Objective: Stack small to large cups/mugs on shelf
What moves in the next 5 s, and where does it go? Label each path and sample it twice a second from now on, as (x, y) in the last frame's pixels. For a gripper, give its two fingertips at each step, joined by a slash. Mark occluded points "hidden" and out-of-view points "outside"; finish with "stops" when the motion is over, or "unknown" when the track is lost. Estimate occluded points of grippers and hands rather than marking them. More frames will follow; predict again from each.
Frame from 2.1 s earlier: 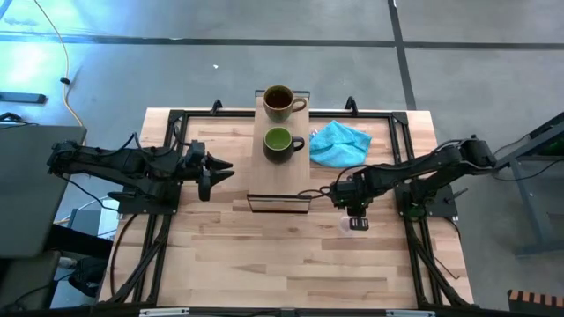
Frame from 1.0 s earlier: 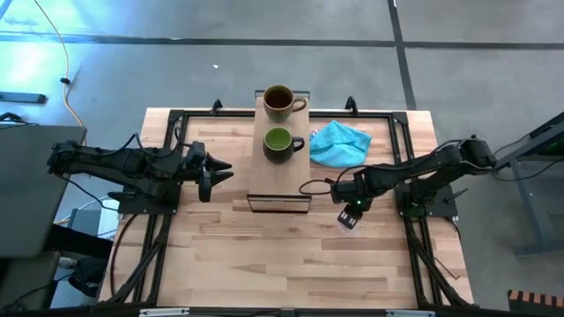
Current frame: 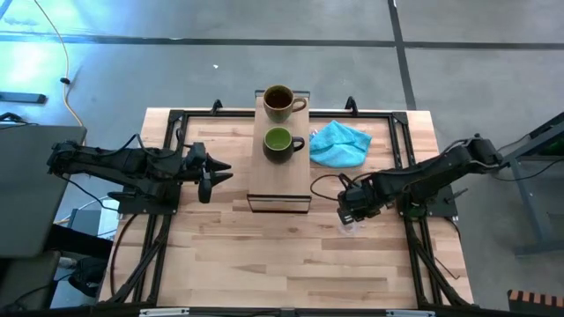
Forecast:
small clear glass cup: (350, 225) (350, 225) (350, 225) (350, 225) (350, 225) (350, 225) (350, 225) (350, 224) (350, 221) (351, 217) (348, 204)
robot's right gripper: (356, 218)/(361, 217) (357, 218)/(361, 217) (357, 219)/(362, 218) (356, 217)/(361, 217) (357, 217)/(362, 216) (357, 217)/(362, 217) (356, 219)/(361, 219) (360, 218)/(361, 218) (362, 220)/(362, 220) (362, 211)/(362, 211) (360, 197)/(360, 197)

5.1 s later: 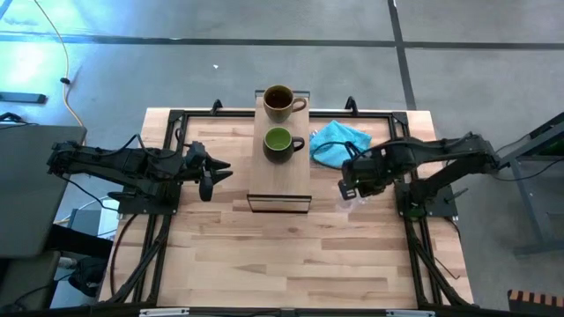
small clear glass cup: (347, 202) (343, 188) (337, 181) (316, 172) (301, 173) (294, 180) (286, 181) stops
robot's right gripper: (361, 194)/(361, 194) (359, 179)/(359, 179) (355, 176)/(355, 176) (332, 157)/(332, 157) (316, 162)/(316, 162) (312, 168)/(312, 168) (304, 170)/(304, 170) (297, 170)/(297, 170) stops

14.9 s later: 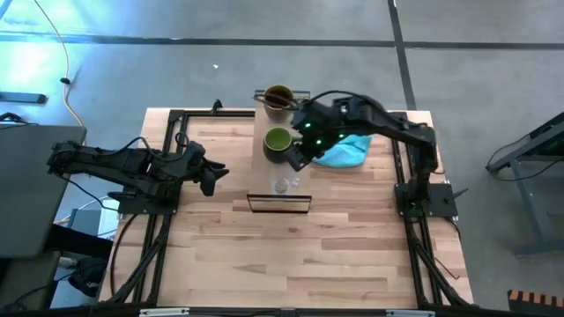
robot's left gripper: (226, 166)/(229, 171) (228, 165)/(231, 170) (232, 164)/(234, 168) (233, 162)/(235, 167) (216, 146)/(214, 155) (215, 149)/(213, 156) (216, 147)/(216, 155) (207, 153)/(205, 163) (196, 145)/(195, 156) (183, 143)/(182, 154) (179, 153)/(177, 164)
robot's right gripper: (294, 161)/(297, 159) (314, 146)/(317, 143) (345, 135)/(346, 129) (362, 118)/(363, 112) (383, 103)/(386, 97) (382, 111)/(385, 106) (389, 135)/(391, 129) (394, 132)/(395, 127) (399, 131)/(401, 127) stops

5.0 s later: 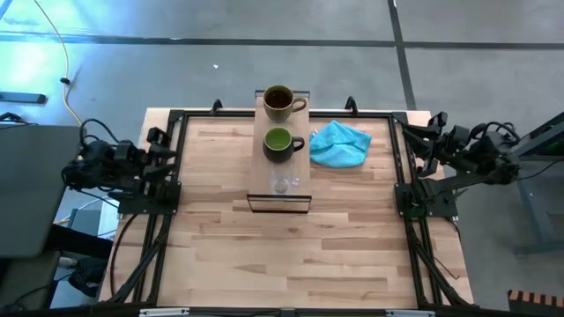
robot's left gripper: (179, 153)/(177, 164) (185, 166)/(182, 176) (196, 177)/(192, 187) (193, 176)/(189, 186) (193, 176)/(191, 186) (188, 174)/(185, 184) (186, 169)/(184, 180) (184, 166)/(182, 176) (189, 166)/(187, 176) stops
robot's right gripper: (402, 131)/(403, 126) (392, 136)/(393, 131) (393, 141)/(394, 136) (394, 140)/(395, 135) (386, 149)/(386, 143) (395, 145)/(396, 139) (394, 150)/(394, 145) (383, 157)/(383, 152) (368, 162)/(367, 158) (367, 159)/(366, 155) (371, 159)/(371, 155)

